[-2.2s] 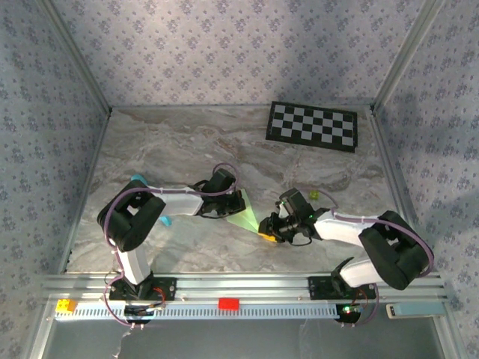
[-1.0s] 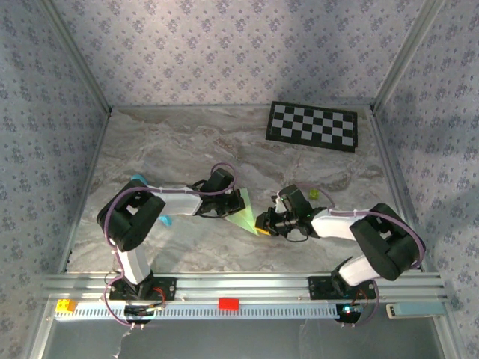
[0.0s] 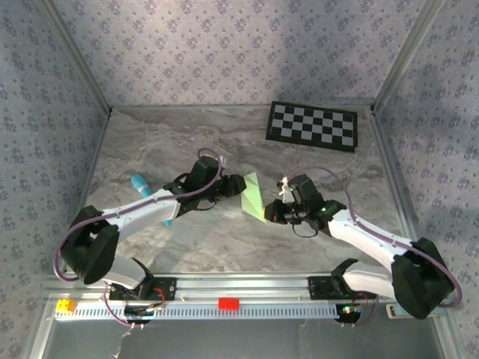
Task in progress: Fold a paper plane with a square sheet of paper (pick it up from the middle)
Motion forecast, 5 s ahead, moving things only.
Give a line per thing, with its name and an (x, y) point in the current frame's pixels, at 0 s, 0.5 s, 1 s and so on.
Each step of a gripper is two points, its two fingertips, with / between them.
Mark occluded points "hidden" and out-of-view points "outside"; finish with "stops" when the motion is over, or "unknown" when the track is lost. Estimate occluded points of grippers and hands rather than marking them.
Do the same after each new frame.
light green folded paper: (253, 197) (281, 182) (273, 192) (264, 201) (259, 205) (260, 207) (259, 208) (259, 210) (259, 211) (259, 213) (259, 215)
robot's left gripper: (236, 188)/(245, 185) (219, 188)/(229, 184) (198, 190)/(209, 183) (187, 192)/(198, 185) (194, 194)/(204, 188) (210, 199)/(217, 196) (221, 201)/(227, 198) (241, 200)/(244, 199) (252, 206)/(252, 206) (251, 208)/(251, 208) (252, 210)/(252, 210)
robot's right gripper: (264, 214)/(264, 214) (291, 207)/(291, 207) (291, 210)/(291, 210) (266, 226)/(267, 225) (256, 220)/(262, 219) (261, 218)/(261, 218) (260, 227)/(260, 227) (255, 227)/(255, 227) (253, 227)/(253, 227) (267, 208)/(272, 213) (275, 214)/(281, 220)

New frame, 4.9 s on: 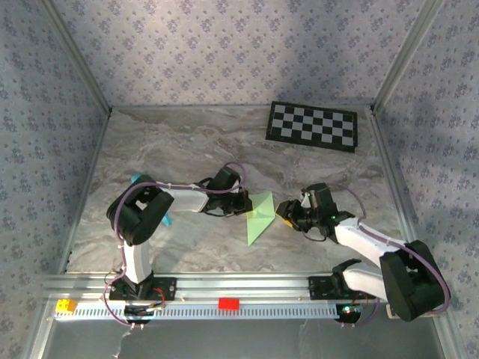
robot's left gripper: (252, 210)/(252, 210) (252, 211)/(252, 211) (252, 211)/(252, 211) (252, 211)/(252, 211) (252, 211)/(252, 211) (249, 211)/(253, 209) (252, 211)/(261, 213) (255, 223)/(264, 230) (252, 222)/(257, 227) (252, 222)/(256, 225) (253, 224)/(254, 225)
robot's right gripper: (276, 212)/(282, 218) (270, 213)/(276, 218) (268, 214)/(273, 218) (265, 211)/(269, 214) (265, 212)/(268, 213) (267, 213)/(267, 213) (270, 207)/(270, 207) stops

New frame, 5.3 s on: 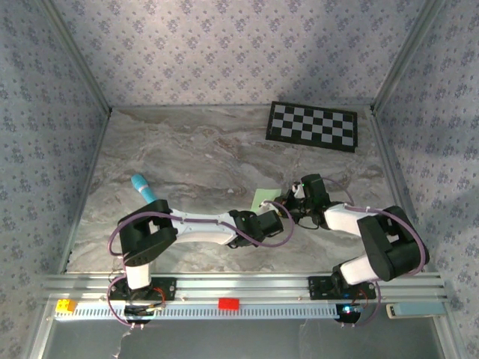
robot's right gripper: (270, 206)/(270, 206) (271, 207)/(271, 207) (271, 207)/(271, 207) (271, 207)/(271, 207) (271, 207)/(271, 207) (271, 207)/(271, 207) (271, 207)/(271, 207) (275, 202)/(280, 208) (280, 201)/(286, 207) (270, 201)/(278, 208) (268, 203)/(271, 207)

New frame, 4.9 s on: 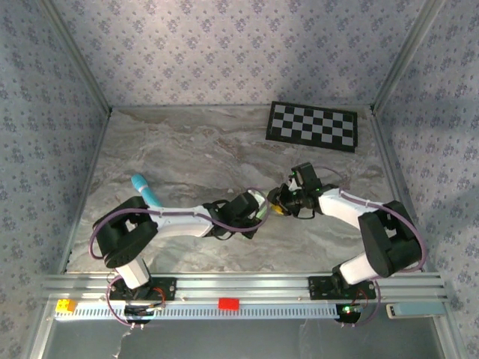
robot's right gripper: (267, 201)/(272, 207) (269, 204)/(269, 204) (268, 203)/(268, 203) (267, 202)/(267, 203) (267, 202)/(268, 203) (267, 203)/(268, 203) (267, 203)/(268, 203) (267, 203)/(268, 203) (267, 202)/(267, 203) (275, 197)/(281, 203) (280, 199)/(286, 205)

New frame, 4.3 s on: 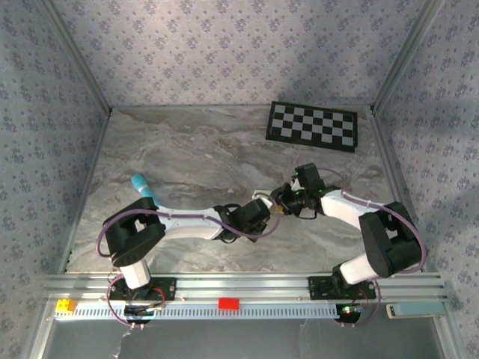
robot's right gripper: (269, 201)/(273, 206) (280, 198)/(286, 205) (274, 200)/(280, 204) (269, 202)/(272, 204) (265, 205)/(268, 207) (263, 208)/(265, 209) (262, 204)/(263, 204) stops

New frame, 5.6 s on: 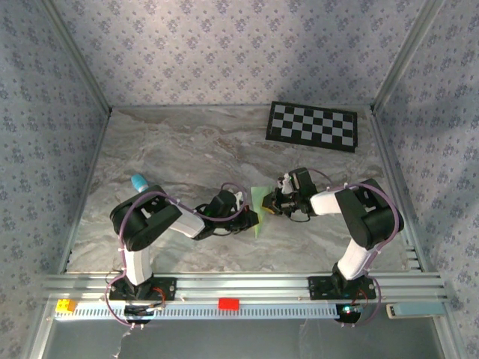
robot's left gripper: (259, 222)/(259, 222) (258, 224)/(259, 223) (257, 225)/(258, 225) (255, 227)/(257, 226) (254, 229)/(255, 229) (252, 230)/(254, 230) (251, 231)/(254, 230) (248, 233)/(249, 233) (247, 226)/(249, 226) (260, 219)/(261, 219) (262, 219)/(263, 219)

